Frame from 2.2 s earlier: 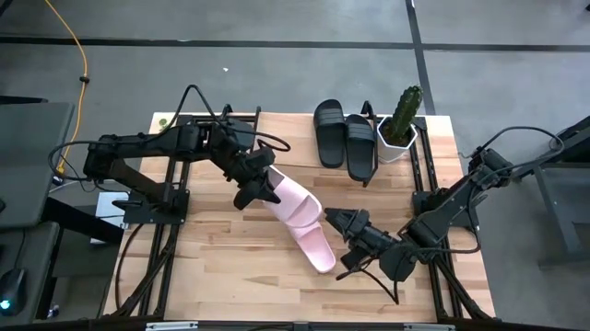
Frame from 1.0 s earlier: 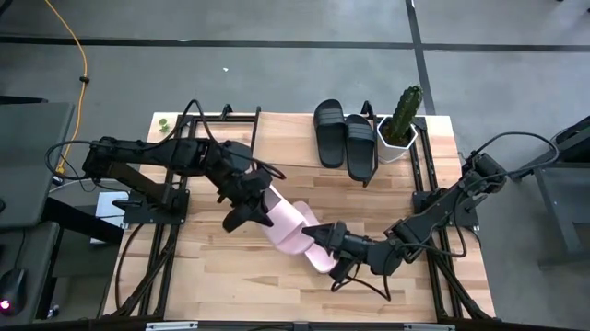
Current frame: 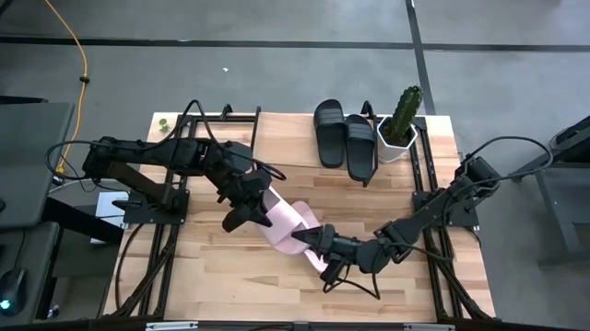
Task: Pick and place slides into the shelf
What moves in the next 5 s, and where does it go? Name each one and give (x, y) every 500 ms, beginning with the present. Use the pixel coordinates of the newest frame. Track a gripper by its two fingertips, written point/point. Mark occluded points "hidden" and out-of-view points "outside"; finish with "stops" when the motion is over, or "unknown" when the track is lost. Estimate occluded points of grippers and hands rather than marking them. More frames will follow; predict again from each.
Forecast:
pink slide sandal: (278, 220) (276, 221) (277, 219) (287, 209) (298, 185) (298, 155) (299, 134) (294, 133) (296, 130) (299, 130) (301, 130)
robot's left gripper: (271, 224)/(270, 225) (271, 224)/(271, 225) (272, 222)/(271, 224) (281, 202)/(277, 216) (284, 171)/(285, 189) (280, 153)/(283, 172) (273, 139)/(275, 160) (265, 131)/(266, 153) stops
robot's right gripper: (294, 239)/(291, 235) (293, 238)/(293, 237) (293, 235)/(293, 235) (296, 227)/(296, 226) (304, 209)/(304, 209) (303, 181)/(303, 180) (300, 160)/(300, 159) (296, 155)/(296, 155) (298, 147)/(298, 146) (301, 147)/(301, 146) (303, 150)/(303, 150)

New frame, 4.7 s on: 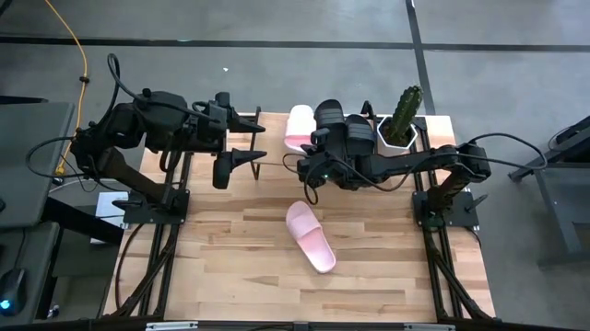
robot's left gripper: (265, 131)/(266, 153) (265, 131)/(266, 153) (265, 131)/(266, 153) (265, 131)/(266, 153) (265, 131)/(266, 153) (269, 137)/(269, 158) (269, 137)/(269, 158) (268, 138)/(268, 159) (267, 138)/(268, 159) (267, 138)/(268, 159) (272, 148)/(273, 168)
robot's right gripper: (302, 147)/(302, 147) (303, 153)/(303, 152) (303, 161)/(303, 159) (305, 164)/(305, 159) (306, 166)/(306, 157) (307, 163)/(307, 154) (308, 170)/(307, 156) (310, 180)/(309, 162) (307, 203)/(305, 186) (309, 232)/(305, 214) (314, 244)/(309, 225)

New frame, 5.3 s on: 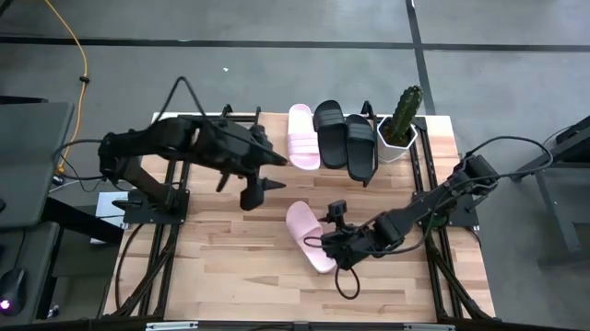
robot's left gripper: (284, 165)/(284, 185) (293, 186)/(292, 204) (293, 220)/(290, 237) (294, 225)/(292, 241) (294, 226)/(294, 243) (301, 226)/(302, 242) (307, 233)/(309, 249) (306, 228)/(309, 244) (305, 226)/(308, 241) (305, 219)/(308, 234) (303, 212)/(307, 226)
robot's right gripper: (322, 238)/(319, 220) (343, 217)/(343, 200) (346, 208)/(348, 191) (353, 211)/(355, 194) stops

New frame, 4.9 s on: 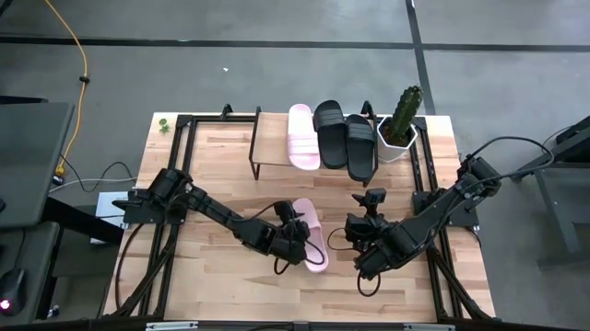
pink slide sandal: (310, 234) (309, 234) (307, 232) (308, 236) (309, 236) (312, 238) (312, 236) (299, 247) (275, 254) (254, 250) (234, 245)
robot's left gripper: (304, 213)/(308, 228) (302, 212)/(306, 226) (303, 215)/(305, 222) (305, 221)/(305, 221) (309, 222)/(309, 222) (312, 220)/(312, 221) (314, 218)/(314, 218) (305, 223)/(305, 223) (284, 232)/(284, 232) (252, 216)/(252, 217) (240, 212)/(240, 212)
robot's right gripper: (349, 213)/(353, 195) (349, 213)/(353, 195) (349, 212)/(353, 195) (349, 212)/(352, 195) (349, 209)/(353, 192) (353, 210)/(360, 193) (357, 215)/(365, 198) (356, 215)/(365, 199) (356, 211)/(368, 195) (360, 204)/(373, 187) (367, 195)/(381, 175)

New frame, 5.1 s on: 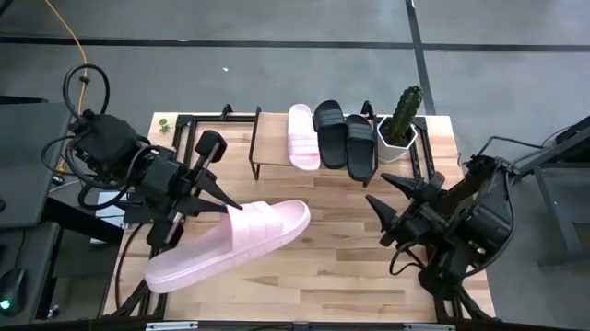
pink slide sandal: (230, 245) (208, 264) (195, 270) (201, 271) (204, 271) (207, 271) (212, 268) (231, 276) (234, 277) (240, 279) (240, 276)
robot's left gripper: (240, 212)/(240, 212) (225, 232)/(225, 232) (215, 241)/(215, 241) (219, 244)/(219, 244) (216, 260)/(216, 260) (217, 254)/(217, 254) (224, 245)/(224, 245) (242, 253)/(242, 253) (243, 254)/(243, 254) (250, 257)/(250, 257) (251, 255)/(251, 256)
robot's right gripper: (367, 194)/(381, 174) (338, 214)/(344, 190) (316, 204)/(321, 178) (315, 229)/(318, 200) (309, 254)/(309, 226) (308, 257)/(305, 226) (302, 264)/(298, 234) (300, 266)/(296, 235) (301, 274)/(295, 243) (295, 278)/(289, 252) (297, 275)/(295, 268)

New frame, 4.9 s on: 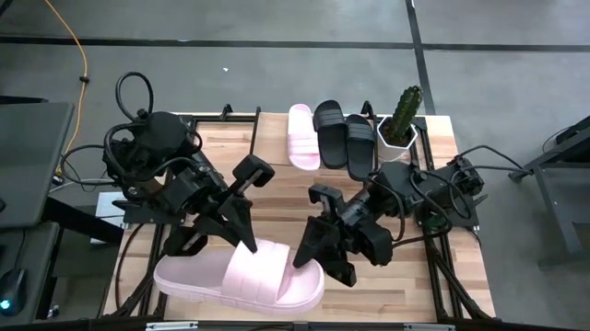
pink slide sandal: (240, 279) (240, 266) (240, 253) (239, 239) (240, 220) (247, 200) (259, 182) (270, 164) (274, 157) stops
robot's left gripper: (251, 256)/(251, 256) (262, 245)/(259, 249) (270, 209)/(259, 227) (268, 179)/(258, 205) (259, 159)/(252, 185) (245, 142)/(240, 168) (231, 132)/(225, 158) (231, 132)/(226, 158) (232, 135)/(227, 159) (234, 139)/(228, 163) (234, 140)/(229, 164)
robot's right gripper: (297, 277)/(294, 266) (298, 275)/(298, 273) (293, 258)/(293, 257) (292, 249)/(292, 249) (293, 235)/(293, 234) (287, 217)/(287, 216) (283, 200)/(283, 199) (284, 187)/(284, 187) (283, 183)/(283, 183) stops

